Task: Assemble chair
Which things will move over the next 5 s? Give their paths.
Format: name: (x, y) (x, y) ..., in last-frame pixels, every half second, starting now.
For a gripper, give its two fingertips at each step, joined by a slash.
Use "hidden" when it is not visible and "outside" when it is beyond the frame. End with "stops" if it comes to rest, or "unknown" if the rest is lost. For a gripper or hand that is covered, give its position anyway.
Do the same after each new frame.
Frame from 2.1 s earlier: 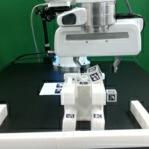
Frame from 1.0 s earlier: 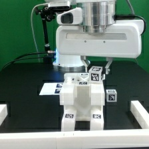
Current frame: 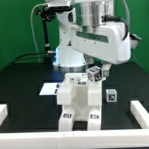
gripper: (93, 72)/(103, 75) (86, 70)/(106, 74) (81, 73)/(107, 73) (81, 75)/(107, 72) (89, 74)/(101, 73) (90, 73)/(102, 74) (92, 73)/(102, 74) (86, 71)/(111, 73) (86, 73)/(112, 72) (83, 77)/(106, 73) (88, 76)/(101, 74)

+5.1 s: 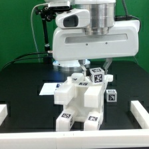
white tagged cube nut: (97, 75) (95, 76) (94, 76) (95, 76) (95, 76) (95, 76) (92, 77) (91, 78) (89, 78) stops
white toy chair: (83, 100) (82, 100) (81, 100) (81, 100) (81, 100) (81, 100) (81, 101) (80, 101) (79, 101) stops
gripper: (89, 76)/(100, 75) (90, 75)/(101, 75) (91, 74)/(102, 76) (84, 73)/(109, 74) (82, 73)/(107, 71) (79, 77)/(99, 72) (84, 75)/(95, 74) (84, 75)/(95, 75) (84, 74)/(95, 75) (86, 74)/(95, 76) (75, 75)/(101, 75)

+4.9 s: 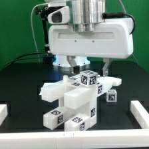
gripper: (76, 74)/(101, 75) (73, 77)/(100, 74) (75, 79)/(97, 76) (80, 78)/(92, 77) (81, 77)/(93, 78) (82, 77)/(93, 78) (77, 76)/(102, 78) (74, 78)/(101, 76) (74, 80)/(96, 75) (80, 78)/(91, 77) (80, 77)/(92, 78)

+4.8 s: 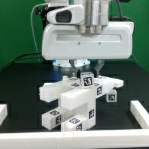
white tagged cube nut: (87, 80) (86, 80) (86, 80) (87, 81) (87, 81) (87, 81) (87, 81) (87, 81) (87, 81) (89, 82) (89, 82)
gripper: (80, 78)/(92, 77) (80, 77)/(92, 78) (81, 77)/(91, 79) (80, 76)/(95, 80) (78, 78)/(105, 79) (75, 81)/(101, 78) (79, 82)/(93, 81) (80, 81)/(93, 81) (81, 81)/(93, 82) (83, 80)/(93, 83) (79, 79)/(99, 84)

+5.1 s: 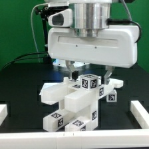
white tagged cube nut: (90, 82) (90, 82) (89, 82) (88, 82) (88, 82) (90, 82) (92, 83) (93, 83) stops
white toy chair: (80, 103) (80, 103) (79, 104) (79, 104) (80, 104) (82, 104) (84, 104) (85, 104) stops
gripper: (78, 79)/(101, 83) (78, 83)/(106, 82) (75, 84)/(99, 81) (82, 83)/(94, 83) (82, 82)/(94, 83) (84, 82)/(94, 84) (88, 81)/(95, 84) (86, 80)/(98, 85) (83, 80)/(106, 84) (78, 82)/(107, 83) (82, 83)/(104, 82)

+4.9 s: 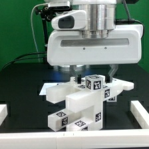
white toy chair: (85, 104) (85, 104) (85, 104) (87, 104) (92, 103) (93, 103) stops
gripper: (80, 84)/(106, 82) (87, 83)/(100, 83) (88, 82)/(100, 84) (90, 82)/(100, 84) (93, 81)/(99, 85) (90, 79)/(104, 87) (90, 64)/(106, 69) (90, 66)/(106, 72) (95, 63)/(113, 68) (97, 61)/(120, 63) (97, 60)/(122, 59)

